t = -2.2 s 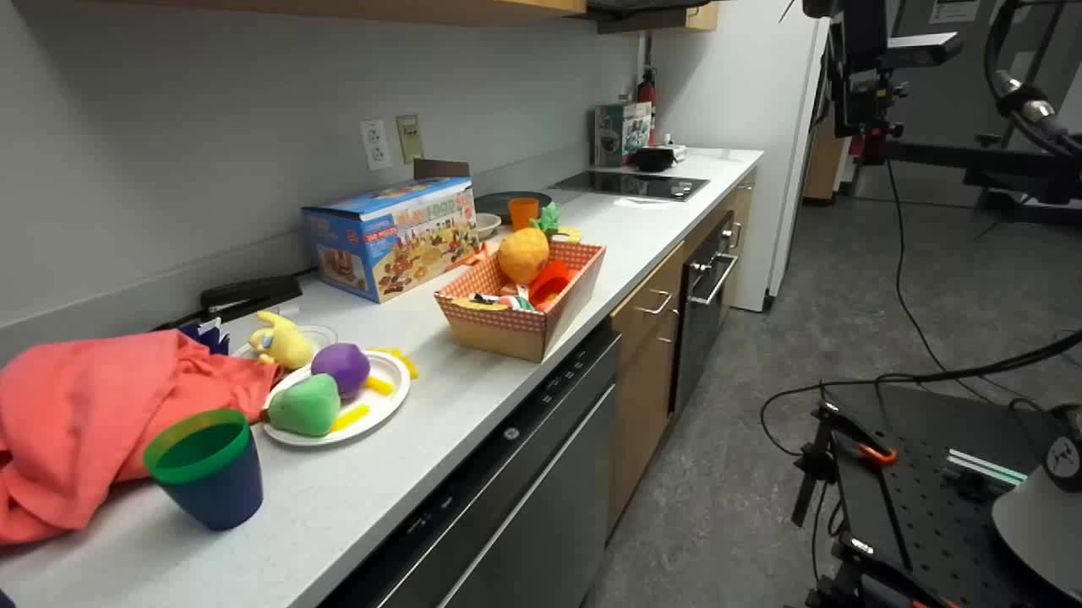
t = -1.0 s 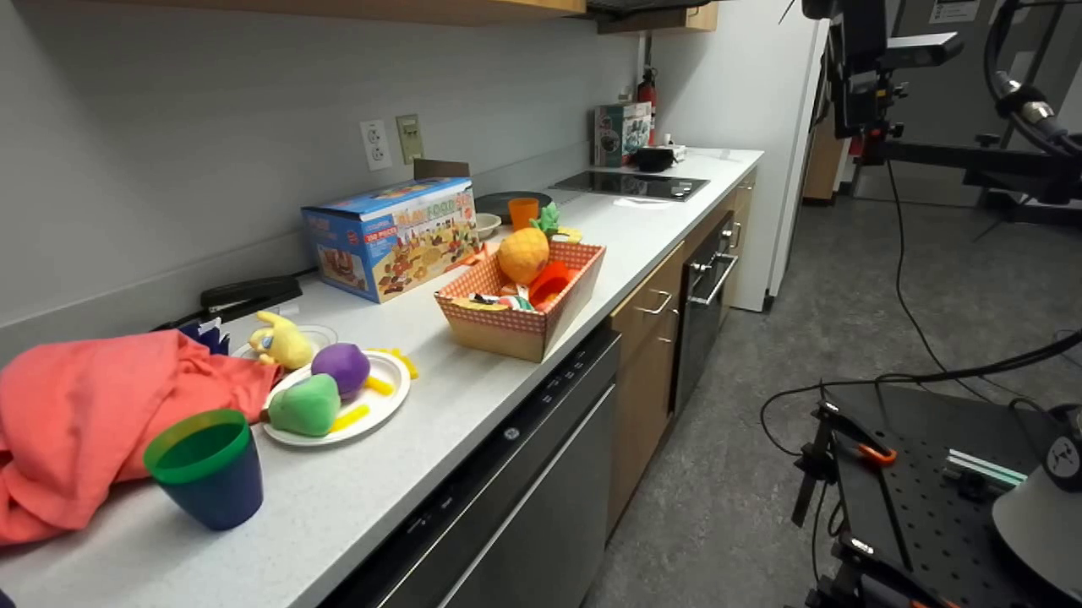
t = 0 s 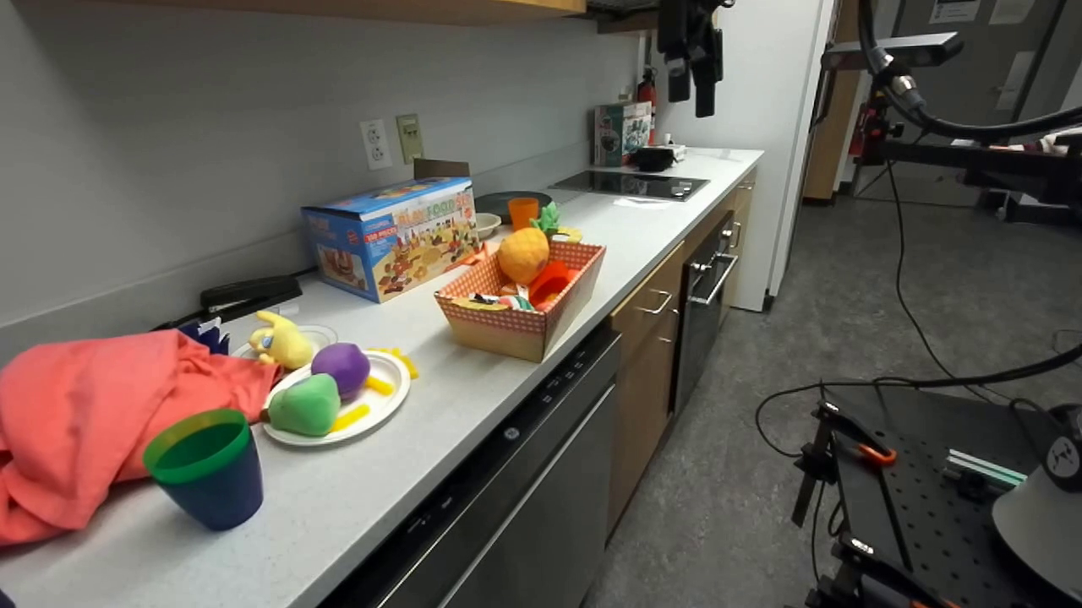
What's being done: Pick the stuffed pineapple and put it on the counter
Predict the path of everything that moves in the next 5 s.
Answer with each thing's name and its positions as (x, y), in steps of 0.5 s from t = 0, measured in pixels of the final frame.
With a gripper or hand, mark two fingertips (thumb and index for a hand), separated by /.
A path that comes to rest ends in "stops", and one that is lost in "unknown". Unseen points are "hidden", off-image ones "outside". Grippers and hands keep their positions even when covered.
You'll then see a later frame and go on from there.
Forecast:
human hand holding controller: (997, 152)/(991, 162) (954, 143)/(944, 170) (917, 156)/(908, 173) (880, 164)/(873, 176) (851, 164)/(846, 177) (837, 165)/(833, 179) (842, 166)/(838, 181) (854, 199)/(846, 215) (868, 256)/(857, 270) (876, 273)/(866, 286) (878, 272)/(867, 285)
gripper: (706, 115)/(681, 101) (651, 106)/(619, 100) (626, 92)/(591, 88) (605, 95)/(568, 93) (579, 96)/(541, 93) (565, 106)/(526, 101) (554, 119)/(528, 117) (562, 118)/(524, 115) (558, 169)/(522, 169) (570, 234)/(535, 241) (570, 239)/(540, 247)

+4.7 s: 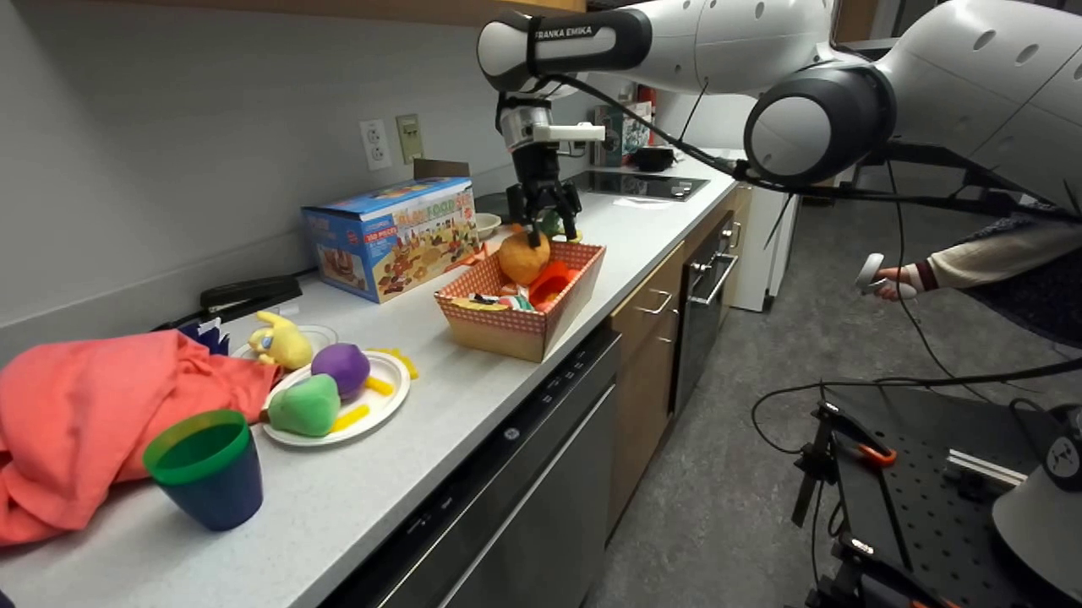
human hand holding controller: (877, 272)/(867, 285) (879, 272)/(867, 285) (879, 268)/(867, 282) (879, 263)/(867, 279) (879, 260)/(867, 277) (843, 240)/(831, 253) (831, 237)/(819, 249) (848, 238)/(838, 250) (831, 229)/(821, 241) (814, 220)/(804, 232) (822, 214)/(810, 225)
gripper: (572, 238)/(538, 246) (564, 243)/(544, 249) (555, 247)/(554, 247) (555, 247)/(554, 247) (563, 237)/(542, 243) (565, 221)/(532, 229) (556, 199)/(521, 206) (554, 201)/(519, 205) (552, 169)/(514, 169) (553, 174)/(514, 175) (553, 183)/(515, 186)

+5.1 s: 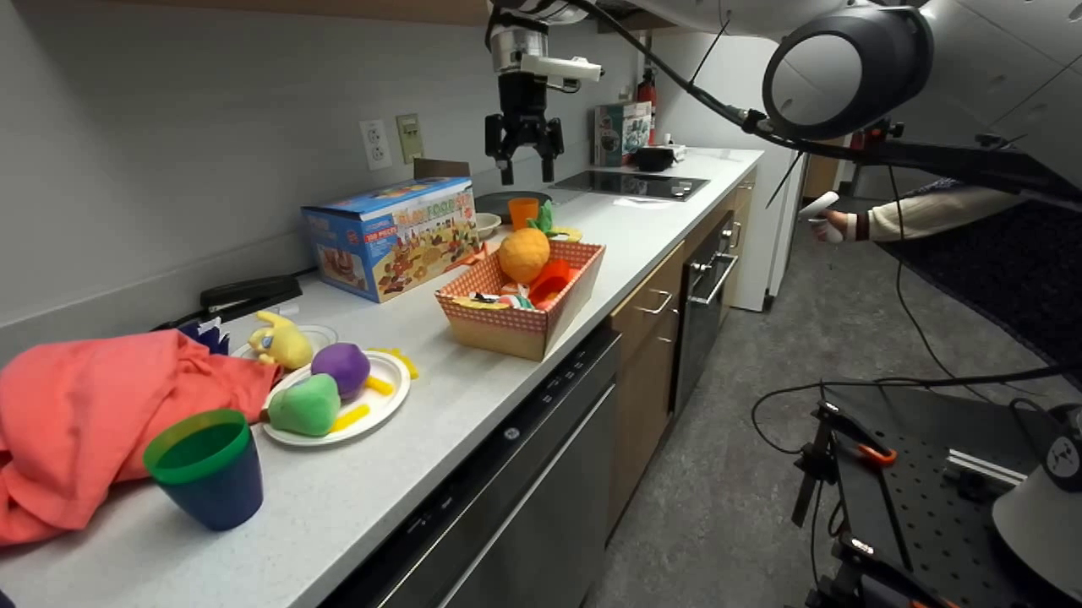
human hand holding controller: (823, 213)/(811, 225) (820, 215)/(808, 227) (840, 247)/(828, 258) (859, 274)/(849, 285) (865, 273)/(854, 285) (869, 271)/(858, 284) (874, 269)/(862, 282) (875, 268)/(863, 280) (876, 267)/(864, 279) outside outside
gripper: (549, 181)/(511, 185) (526, 162)/(488, 164) (527, 178)/(488, 182) (539, 215)/(502, 222) (544, 238)/(508, 248) (546, 239)/(510, 249) (546, 239)/(510, 249) (544, 241)/(512, 250) (536, 248)/(523, 252) (531, 249)/(526, 251) (515, 246)/(509, 247)

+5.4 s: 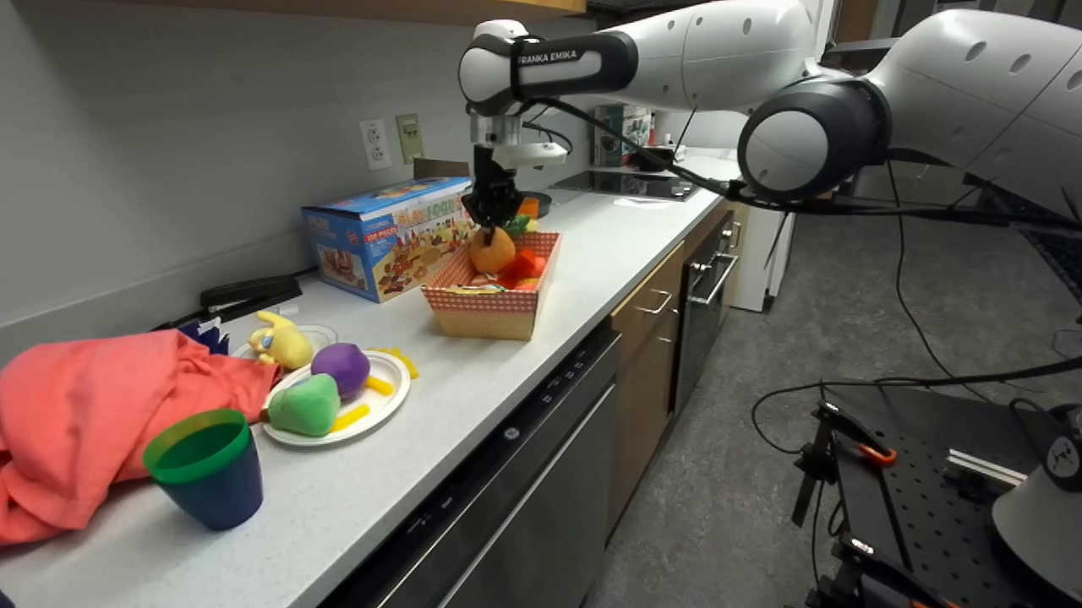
stuffed pineapple: (497, 247) (494, 246) (478, 242) (478, 241) (519, 210) (560, 180) (599, 155) (635, 146) (624, 160) (616, 203) (617, 214)
red checkered basket: (494, 289) (491, 287) (476, 280) stops
human hand holding controller: outside outside (970, 29)/(952, 36) (971, 204)/(957, 218) (979, 204)/(966, 218) (988, 204)/(974, 218) (991, 203)/(978, 216) (981, 196)/(968, 210) (976, 253)/(964, 267) (956, 247)/(945, 258) (944, 227)/(933, 238)
gripper: (497, 243)/(492, 244) (495, 243)/(490, 244) (474, 238)/(469, 239) (478, 239)/(473, 241) (535, 152)/(531, 152) (569, 134)/(564, 134) (600, 156)/(595, 156) (637, 145)/(632, 145) (624, 160)/(619, 160) (614, 210)/(610, 211) (616, 215)/(611, 216)

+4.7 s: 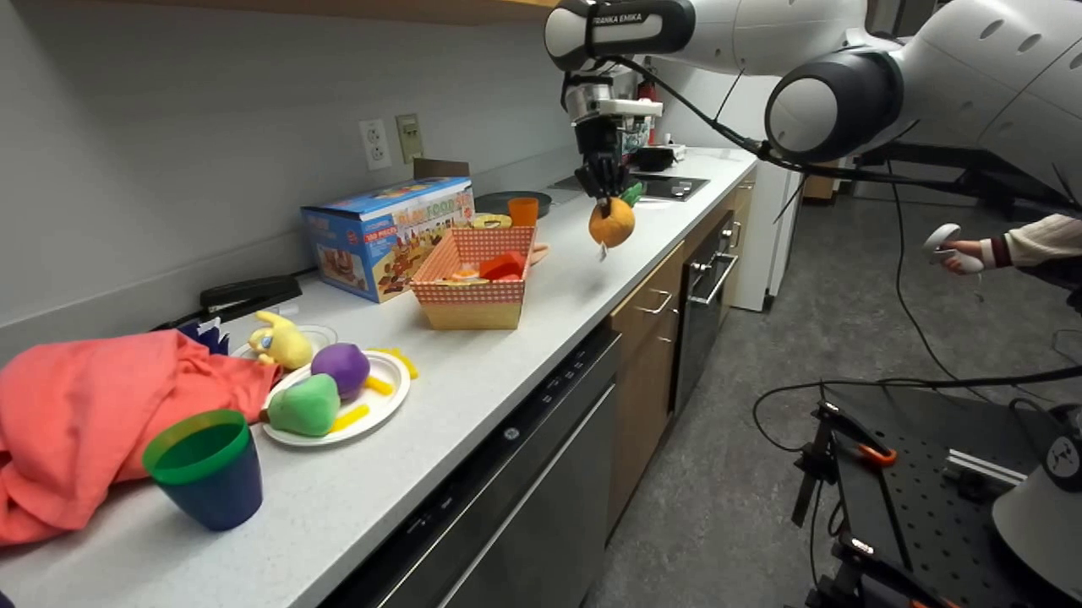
stuffed pineapple: (614, 218) (620, 212) (636, 204) (601, 203) (589, 191) (593, 191) (593, 196) (592, 199) (599, 232) (602, 247) (602, 247)
human hand holding controller: (950, 245)/(938, 255) (940, 220)/(930, 232) (911, 233)/(903, 245) (883, 215)/(874, 227) (888, 220)/(878, 232) (893, 224)/(881, 236) (891, 223)/(879, 235) (891, 223)/(879, 235) (891, 223)/(879, 235) (890, 225)/(877, 237) (896, 231)/(883, 243)
gripper: (615, 217)/(610, 217) (622, 211)/(617, 211) (637, 204)/(631, 204) (601, 201)/(595, 201) (590, 187)/(584, 187) (595, 189)/(590, 190) (595, 193)/(589, 194) (600, 191)/(579, 194) (605, 185)/(570, 190) (605, 185)/(570, 190) (592, 184)/(557, 190)

